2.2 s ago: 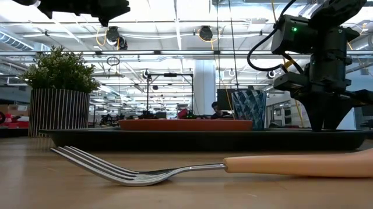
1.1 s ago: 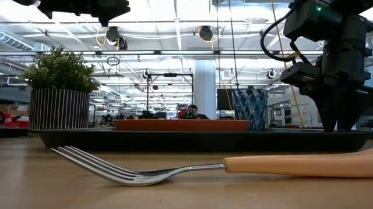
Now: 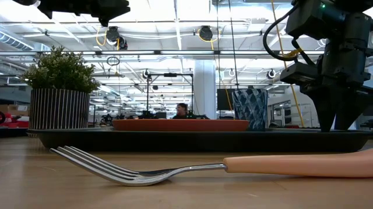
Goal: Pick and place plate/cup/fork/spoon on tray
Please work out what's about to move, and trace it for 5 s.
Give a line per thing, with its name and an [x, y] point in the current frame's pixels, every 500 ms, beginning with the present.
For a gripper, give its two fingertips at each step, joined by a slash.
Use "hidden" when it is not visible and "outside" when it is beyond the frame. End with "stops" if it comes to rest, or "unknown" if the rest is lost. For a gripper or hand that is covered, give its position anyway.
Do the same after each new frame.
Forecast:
robot's left gripper: [130, 8]/[128, 3] [130, 8]/[128, 3] [130, 8]/[129, 3] [130, 9]/[128, 3] [130, 9]/[128, 4] [125, 2]/outside outside outside stops
robot's right gripper: [325, 131]/[336, 134] [327, 131]/[337, 134] [331, 127]/[347, 131] [339, 94]/[364, 104] outside outside [294, 72]/[317, 81] [258, 86]/[275, 93] [219, 81]/[235, 95] [201, 22]/[212, 36] [226, 56]/[235, 62]

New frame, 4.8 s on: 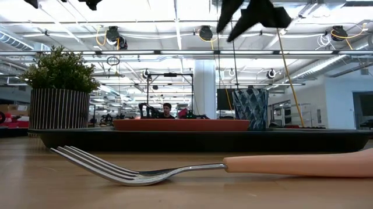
terracotta plate: [181, 126] [181, 126] [181, 126] [181, 126] [181, 126] [181, 126] [181, 126] [181, 126] [181, 126] [181, 126] [193, 126]
robot's right gripper: [221, 33]/[229, 41] [239, 83]/[248, 87] [222, 78]/[230, 83] [221, 82]/[231, 86] [203, 93]/[211, 98] [218, 107]/[220, 109] [223, 99]/[223, 99] [232, 116]/[232, 116] [234, 123]/[234, 123] [241, 125]/[241, 125] [254, 129]/[254, 129]

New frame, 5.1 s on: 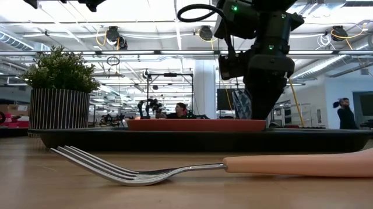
terracotta plate: [196, 126] [204, 126] [210, 126] stops
robot's right gripper: [256, 129]/[256, 129] [265, 130]/[265, 130] [271, 131]/[271, 131] [271, 131]/[271, 131] [270, 127]/[270, 127] [245, 86]/[245, 86] [241, 55]/[241, 55] outside outside outside outside

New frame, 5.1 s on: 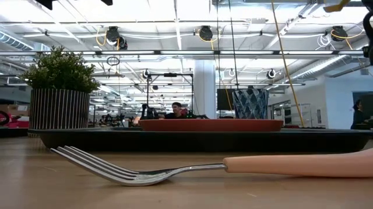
spoon with teal handle: hidden hidden hidden [238, 60] [156, 84] [136, 90] [122, 122] [118, 129] stops
robot's left gripper: outside outside outside outside outside outside outside outside outside [139, 21]/[134, 17] [148, 35]/[144, 32]
robot's right gripper: outside outside outside [205, 50]/[205, 50] [143, 76]/[143, 76] [127, 74]/[127, 74] [125, 74]/[132, 81] outside/[131, 29] [239, 49]/[239, 63] [226, 3]/[229, 4] outside

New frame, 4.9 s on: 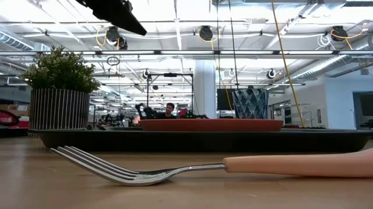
fork with peach handle: [221, 166] [221, 166] [221, 166] [221, 166] [221, 166] [222, 165] [223, 162] [220, 127] [192, 77] [176, 71] hidden
robot's left gripper: [146, 34]/[143, 32] [157, 52]/[152, 50] [181, 26]/[177, 14] [224, 34]/[234, 5] [202, 123]/[216, 112] [192, 166]/[202, 170] [196, 170]/[198, 172] [180, 149]/[179, 149] [156, 52]/[154, 52] [144, 60]/[143, 60] outside
robot's right gripper: outside outside [245, 2]/[249, 1] [255, 9]/[259, 9] [257, 12]/[260, 11] [261, 15]/[265, 14] [263, 21]/[266, 20] [263, 21]/[266, 20] [263, 22]/[266, 21] [264, 25]/[266, 24] [266, 33]/[269, 31]

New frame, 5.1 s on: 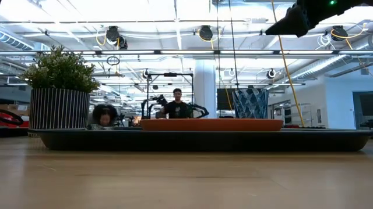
fork with peach handle: hidden hidden [154, 22] [146, 57] [136, 79] [126, 100] [119, 116] [121, 121] [123, 124] [126, 126] [125, 127]
robot's left gripper: outside outside [145, 35]/[144, 35] [128, 75]/[127, 75] [133, 75]/[132, 75] [124, 103]/[123, 103] [122, 118]/[121, 119] [127, 118]/[123, 120] [127, 117]/[123, 118] [130, 123]/[128, 124] [133, 121]/[130, 123]
robot's right gripper: [266, 32]/[269, 30] [264, 23]/[267, 22] [264, 24]/[267, 23] [266, 33]/[269, 31] [265, 26]/[268, 24] [264, 17]/[267, 17] [263, 15]/[267, 17] [261, 17]/[265, 20] stops

